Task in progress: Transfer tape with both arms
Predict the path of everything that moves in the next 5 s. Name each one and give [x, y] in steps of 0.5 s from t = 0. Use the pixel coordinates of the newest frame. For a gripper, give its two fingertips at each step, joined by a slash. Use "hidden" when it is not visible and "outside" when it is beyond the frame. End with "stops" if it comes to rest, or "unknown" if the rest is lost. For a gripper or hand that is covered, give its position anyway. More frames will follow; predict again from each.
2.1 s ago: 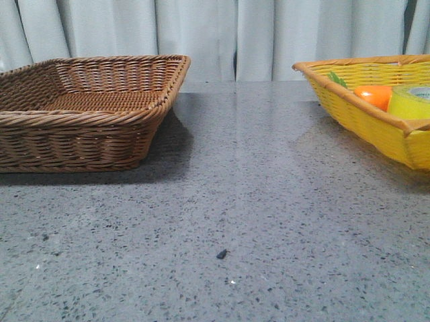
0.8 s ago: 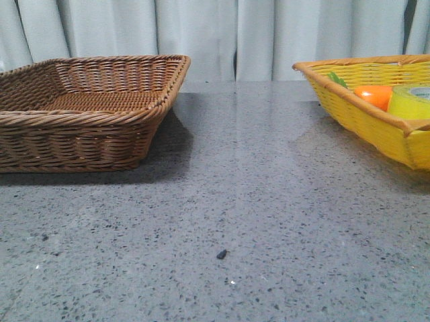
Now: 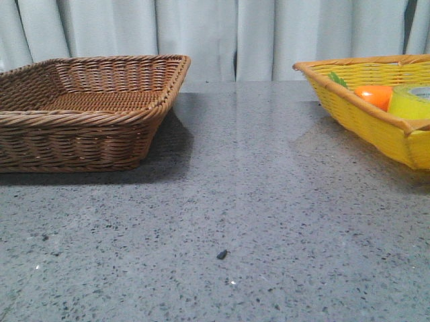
yellow tape roll: [421, 106] [421, 106] [421, 106] [421, 106] [421, 106] [421, 106] [421, 107] [425, 97] [400, 38] [308, 34] [289, 85]
robot's right gripper: outside outside outside outside outside outside [407, 135]/outside [413, 144]/[425, 143] [383, 35]/[394, 35] [255, 82]/[266, 80] [244, 160]/[256, 156]

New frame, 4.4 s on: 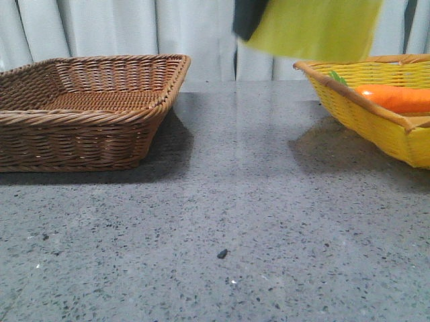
yellow tape roll: [312, 24] [293, 75] [273, 126] [269, 136] [269, 136] [269, 136] [269, 136] [269, 136] [249, 102] [198, 22] [118, 76]
robot's left gripper: outside outside outside outside outside [240, 28]/[284, 22] [294, 117]/[336, 129] [298, 152]/[327, 166] [301, 132]/[316, 138] outside [124, 91]/[135, 95]
robot's right gripper: [269, 58]/[280, 57] [244, 157]/[255, 154] [241, 149]/[258, 144] [273, 3]/[293, 3] outside stops

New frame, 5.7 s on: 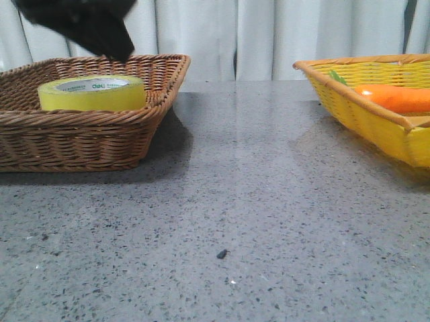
robot's left gripper: [127, 61]/[144, 65] outside outside outside stops

